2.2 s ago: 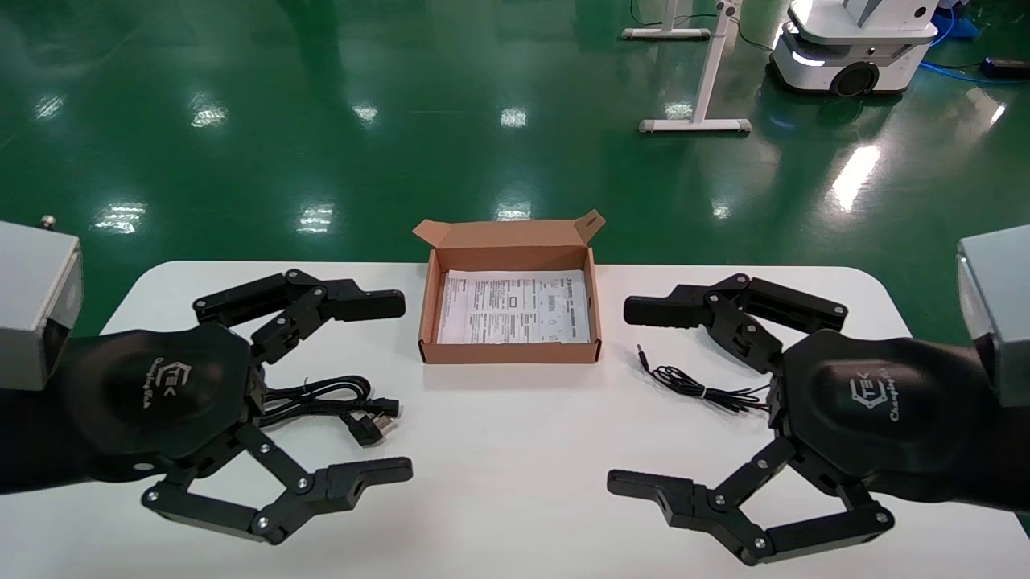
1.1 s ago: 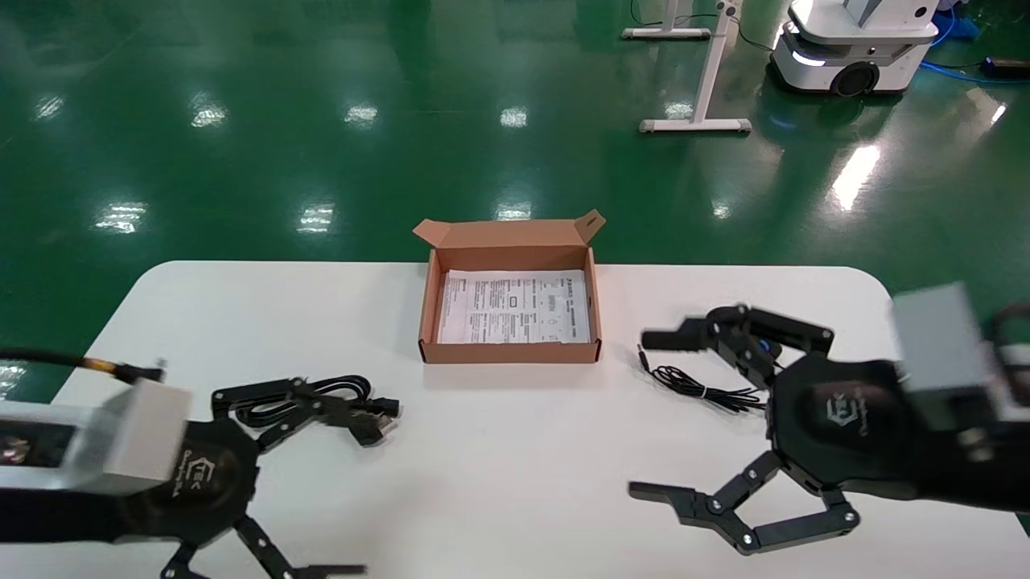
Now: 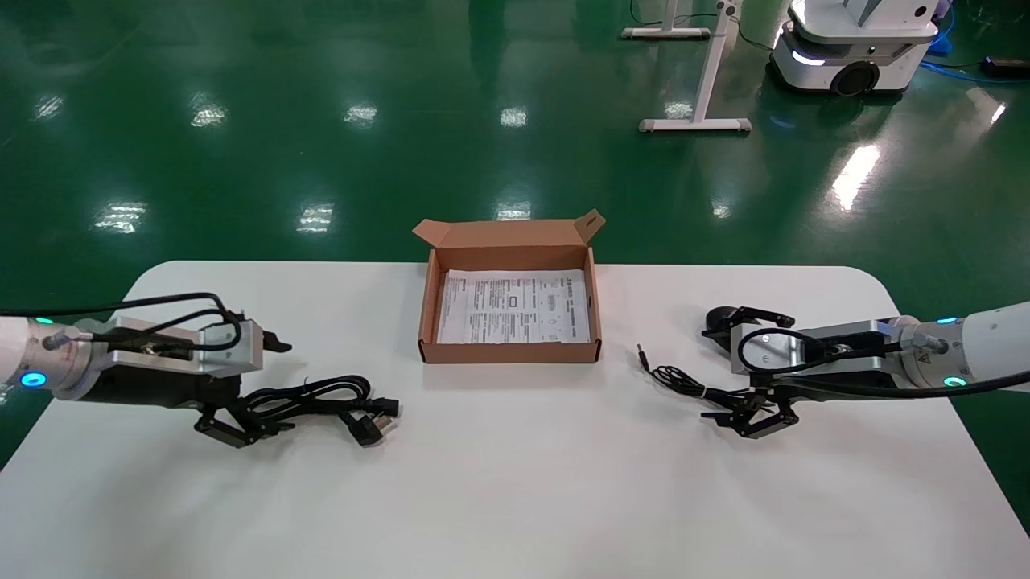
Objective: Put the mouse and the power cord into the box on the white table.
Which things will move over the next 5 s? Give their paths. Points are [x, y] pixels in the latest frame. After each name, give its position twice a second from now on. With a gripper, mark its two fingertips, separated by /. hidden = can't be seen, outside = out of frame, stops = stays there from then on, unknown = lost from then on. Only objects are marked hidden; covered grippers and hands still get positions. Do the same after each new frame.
black bundled power cord: [319, 405] [319, 405] [319, 405] [322, 402] [322, 384] [308, 234] [294, 45] [307, 48] [312, 62] [308, 91] [381, 194]
black wired mouse: [739, 338] [739, 338] [739, 338] [739, 338] [734, 333] [698, 292] [631, 254] [565, 286] [523, 306] [514, 307] [514, 308]
robot's left gripper: [283, 422]/[286, 360] [280, 426]/[282, 365] [283, 421]/[284, 368] [288, 411]/[289, 379] [291, 396]/[291, 385] [278, 253]/[274, 245] [281, 55]/[274, 45] [284, 55]/[278, 45] [256, 77]/[250, 67] [258, 111]/[252, 101] [341, 202]/[338, 194]
robot's right gripper: [717, 409]/[717, 345] [724, 408]/[724, 346] [721, 402]/[721, 350] [716, 390]/[716, 363] [713, 369]/[713, 362] [693, 226]/[694, 222] [604, 111]/[605, 107] [517, 212]/[518, 209] [510, 263]/[510, 260] [525, 255]/[525, 252] [569, 219]/[571, 207]

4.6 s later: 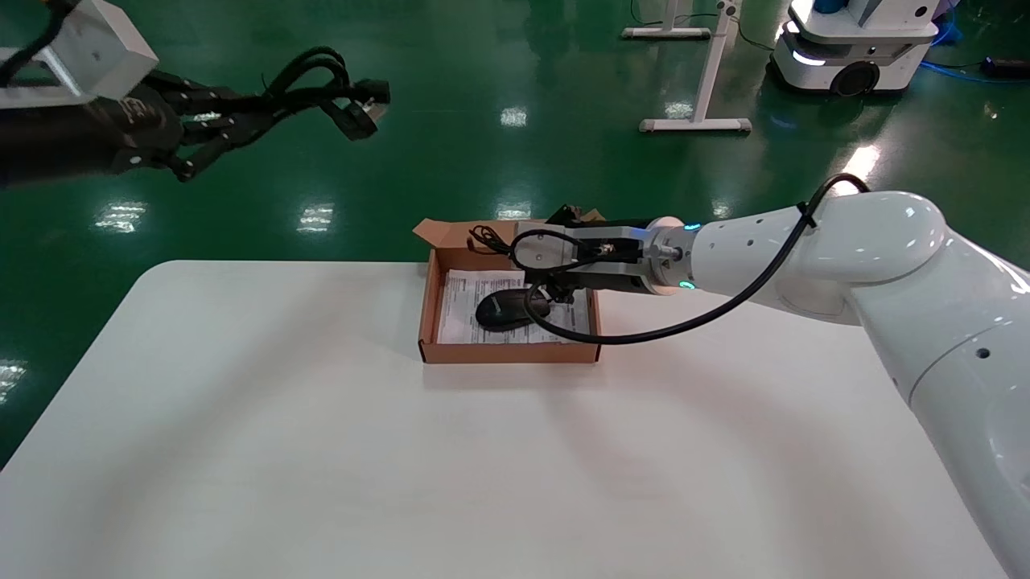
black bundled power cord: [307, 97] [399, 219] [531, 281] [519, 294] [508, 306] [500, 314] stops
robot's left gripper: [268, 128]/[262, 118] [369, 215]/[366, 207] [482, 271]/[480, 263] [483, 292]/[481, 284] [485, 291]/[482, 277] [487, 283]/[474, 249] [466, 289]/[442, 230] [427, 341]/[408, 251] [386, 458]/[386, 324] stops
robot's right gripper: [525, 255]/[526, 251] [595, 206]/[598, 190] [700, 217]/[713, 175] [715, 250]/[734, 190] [700, 255]/[723, 192] [661, 258]/[689, 194] [642, 276]/[672, 204] [638, 336]/[660, 244] [642, 462]/[649, 329] [643, 470]/[649, 334] [643, 460]/[650, 328]

